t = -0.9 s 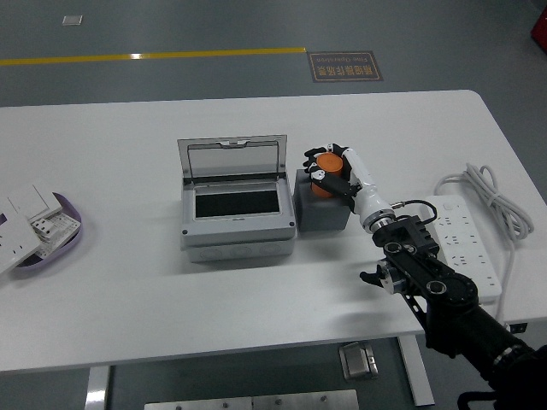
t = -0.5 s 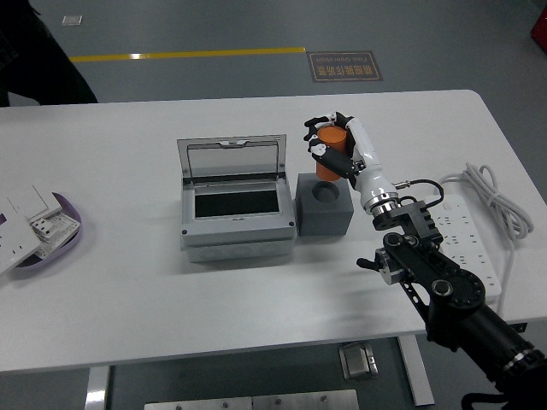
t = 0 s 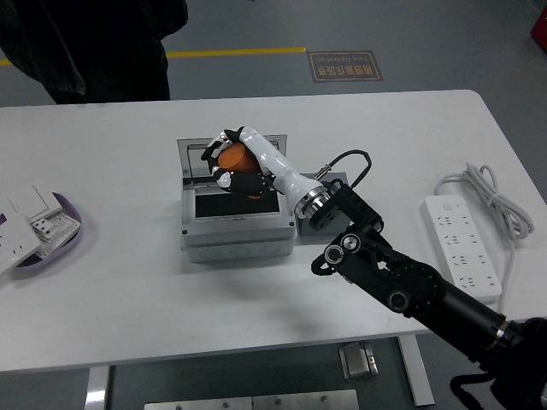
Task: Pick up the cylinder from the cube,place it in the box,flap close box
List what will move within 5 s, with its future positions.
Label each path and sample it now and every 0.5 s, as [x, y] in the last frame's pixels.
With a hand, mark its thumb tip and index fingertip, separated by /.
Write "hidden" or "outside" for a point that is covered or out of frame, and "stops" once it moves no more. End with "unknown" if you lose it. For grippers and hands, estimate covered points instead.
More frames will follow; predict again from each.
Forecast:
orange cylinder: [243, 170] [246, 190] [249, 195] [248, 199] [244, 203] stops
transparent hinged box lid: [233, 158] [233, 158] [233, 158] [233, 158] [233, 158] [234, 161] [234, 164] [239, 202] stops
white and black robot hand: [214, 172]/[203, 158] [216, 200]/[207, 183] [222, 205]/[209, 187] [223, 210]/[207, 188] [204, 196]/[191, 167] [201, 160]/[193, 129] [233, 163]/[225, 135] [233, 202]/[224, 172] [263, 165]/[255, 140] [350, 134]/[346, 100] [444, 117]/[448, 77]
human hand on the left: outside [157, 58]/[164, 64] [182, 106]/[174, 134] [199, 139]/[181, 182] [199, 138]/[182, 183] [198, 139]/[182, 183] [201, 143]/[182, 184] [203, 155]/[185, 194] [72, 62]/[75, 89] outside outside
human hand on the right: outside [262, 122]/[285, 143] [263, 130]/[288, 160] [261, 135]/[290, 173] [257, 135]/[290, 174] [259, 137]/[291, 175] [259, 140]/[291, 179] [264, 151]/[298, 173] [158, 105]/[171, 118] outside outside

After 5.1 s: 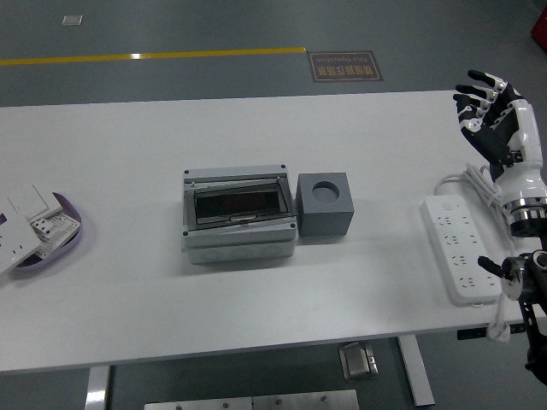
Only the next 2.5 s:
white and black robot hand: [462, 114]/[468, 73] [510, 122]/[520, 83] [525, 127]/[538, 89] stops

